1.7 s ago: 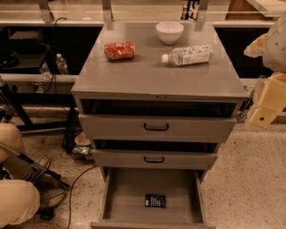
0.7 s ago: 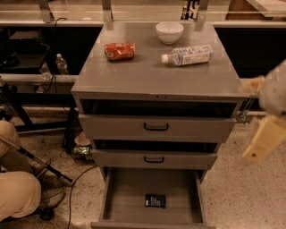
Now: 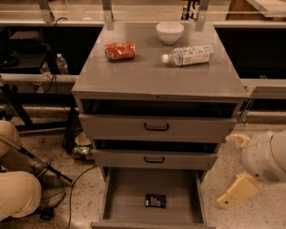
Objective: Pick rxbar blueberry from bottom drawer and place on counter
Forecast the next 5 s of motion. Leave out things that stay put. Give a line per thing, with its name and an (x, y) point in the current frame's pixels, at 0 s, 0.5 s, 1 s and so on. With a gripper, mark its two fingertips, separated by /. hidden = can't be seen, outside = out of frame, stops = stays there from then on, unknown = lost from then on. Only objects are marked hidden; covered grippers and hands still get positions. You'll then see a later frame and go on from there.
robot gripper: (227, 138)/(218, 205) (225, 143)/(214, 208) (216, 150)/(204, 211) (205, 158)/(191, 215) (195, 165)/(182, 218) (188, 169)/(177, 219) (184, 169)/(178, 218) (181, 169)/(178, 216) (178, 172)/(174, 216) (176, 176)/(171, 219) (176, 180)/(172, 221)

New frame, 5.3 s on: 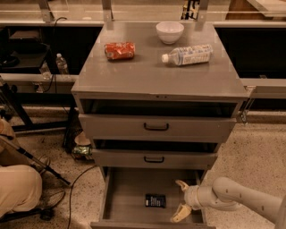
robot gripper: (176, 181)/(171, 221) (173, 180)/(167, 217) (171, 180)/(163, 213) (162, 182)/(156, 215) (157, 184)/(152, 218) (155, 187)/(151, 218) (154, 189)/(150, 217) (153, 190)/(149, 210) (151, 191)/(150, 204) stops

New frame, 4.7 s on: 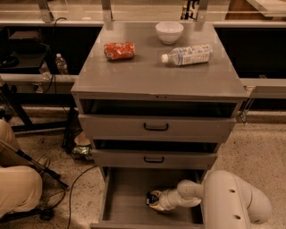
dark blue rxbar snack bar: (155, 199) (156, 199) (156, 199) (158, 195) (159, 192) (165, 192) (171, 192) (177, 189) (183, 181) (190, 173) (193, 169)
robot gripper: (151, 192)/(150, 206) (151, 193)/(150, 206) (151, 193)/(150, 206) (153, 189)/(151, 202) (153, 185)/(153, 199) (159, 184)/(158, 199) (165, 183)/(164, 198) (171, 180)/(169, 195) (177, 171)/(175, 187) (184, 163)/(181, 180) (186, 158)/(184, 175)

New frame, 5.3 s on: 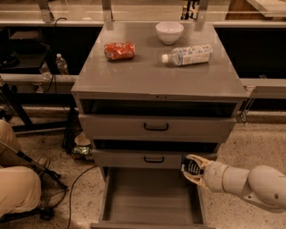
dark blue rxbar snack bar: (194, 167) (202, 154) (207, 140) (210, 135) (217, 120) (219, 102) (220, 96) (218, 81) (217, 68) (211, 68) (206, 70)
robot gripper: (187, 156)/(184, 173) (195, 142)/(191, 159) (200, 128)/(197, 146) (202, 123)/(199, 141) (210, 108)/(205, 127) (212, 89)/(207, 109) (213, 83)/(208, 103) (207, 69)/(208, 91) (204, 57)/(209, 80) (198, 59)/(206, 79) (195, 63)/(204, 80)

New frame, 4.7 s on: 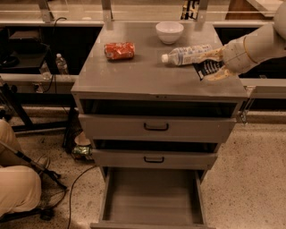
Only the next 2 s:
dark blue rxbar snack bar: (209, 68) (205, 71) (205, 76) (206, 81) (206, 81)
robot gripper: (196, 60)/(205, 78) (194, 65)/(204, 81) (192, 67)/(209, 87) (190, 62)/(218, 91) (188, 50)/(229, 90)

